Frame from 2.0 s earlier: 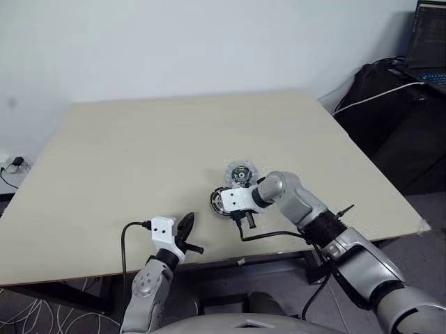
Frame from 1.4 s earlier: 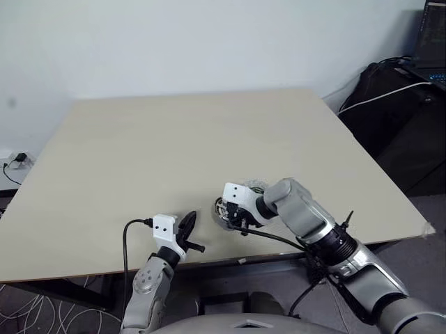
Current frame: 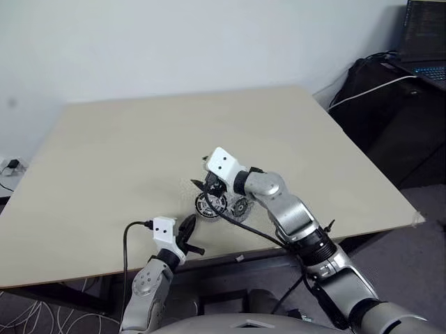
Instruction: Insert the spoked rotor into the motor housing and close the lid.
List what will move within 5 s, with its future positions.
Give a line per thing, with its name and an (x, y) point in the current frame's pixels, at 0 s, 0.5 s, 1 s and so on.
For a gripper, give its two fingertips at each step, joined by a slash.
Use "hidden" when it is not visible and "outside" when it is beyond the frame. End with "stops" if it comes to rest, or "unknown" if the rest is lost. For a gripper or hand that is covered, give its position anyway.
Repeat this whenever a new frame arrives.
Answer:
gray motor lid: (241, 207) (245, 207) (245, 207) (240, 204) (222, 199) (215, 202) stops
right gripper: (191, 180)/(203, 158) (257, 187)/(284, 170) (252, 212)/(254, 210) (245, 209)/(247, 207) (225, 202)/(228, 200) (215, 201)/(217, 198) (204, 202)/(215, 191) (199, 207)/(216, 190) (202, 206)/(219, 192) stops

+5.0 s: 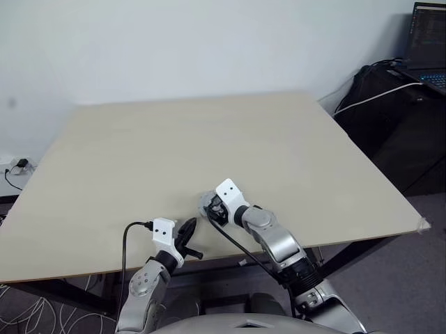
left gripper: (194, 217)/(197, 218) (194, 218)/(197, 219) (194, 219)/(196, 219) (193, 218)/(196, 219) (193, 218)/(195, 219) (186, 191)/(187, 192) (200, 196)/(200, 198) (206, 197)/(206, 199) (208, 198)/(208, 200) stops
right gripper: (203, 207)/(220, 193) (204, 206)/(220, 192) (204, 207)/(220, 193) (204, 207)/(219, 193) (205, 207)/(218, 193) (205, 207)/(219, 193) (205, 207)/(218, 193) (206, 208)/(220, 194) (210, 208)/(226, 194) (240, 203)/(271, 188) (239, 200)/(250, 205)

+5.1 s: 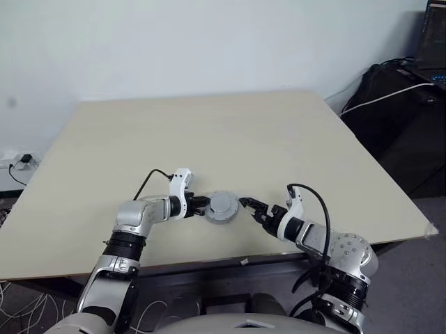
round motor housing: (222, 207) (220, 207) (218, 207) (215, 206) (214, 206) (213, 205) (213, 205) (212, 202) (208, 200) (201, 203) (187, 216)
gray motor lid: (222, 205) (220, 205) (218, 204) (215, 203) (214, 202) (214, 202) (213, 202) (212, 200) (209, 197) (201, 200) (186, 214)
left gripper: (210, 199)/(210, 201) (209, 199)/(209, 201) (206, 199)/(206, 202) (202, 199)/(202, 201) (201, 200)/(201, 202) (201, 201)/(201, 203) (203, 201)/(203, 204) (206, 208)/(204, 213) (186, 217)/(186, 226) (183, 207)/(185, 222) (187, 207)/(187, 222)
right gripper: (239, 200)/(245, 208) (225, 203)/(234, 215) (218, 201)/(229, 214) (213, 200)/(223, 212) (214, 202)/(222, 211) (219, 205)/(224, 213) (218, 206)/(224, 213) (220, 202)/(224, 210) (217, 199)/(222, 208) (210, 203)/(216, 212) (199, 215)/(206, 225)

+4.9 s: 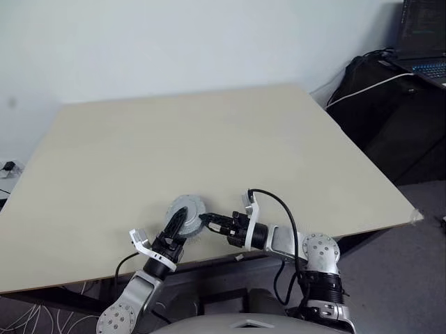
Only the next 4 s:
round motor housing: (187, 216) (189, 216) (185, 215) (168, 201) (150, 183) (153, 186) (155, 189) (157, 190) (159, 191)
gray motor lid: (186, 214) (188, 214) (185, 212) (168, 199) (150, 181) (153, 184) (155, 187) stops
left gripper: (187, 207)/(187, 223) (186, 209)/(187, 221) (182, 208)/(183, 218) (166, 195)/(167, 205) (149, 176)/(151, 185) (153, 176)/(154, 186) (157, 175)/(157, 187) (144, 191)/(160, 194) (130, 205)/(162, 202)
right gripper: (199, 216)/(206, 225) (200, 214)/(206, 224) (209, 205)/(214, 213) (222, 199)/(233, 195) (222, 207)/(245, 189) (224, 207)/(247, 189) (226, 206)/(249, 189) (238, 206)/(264, 193) (254, 207)/(282, 198)

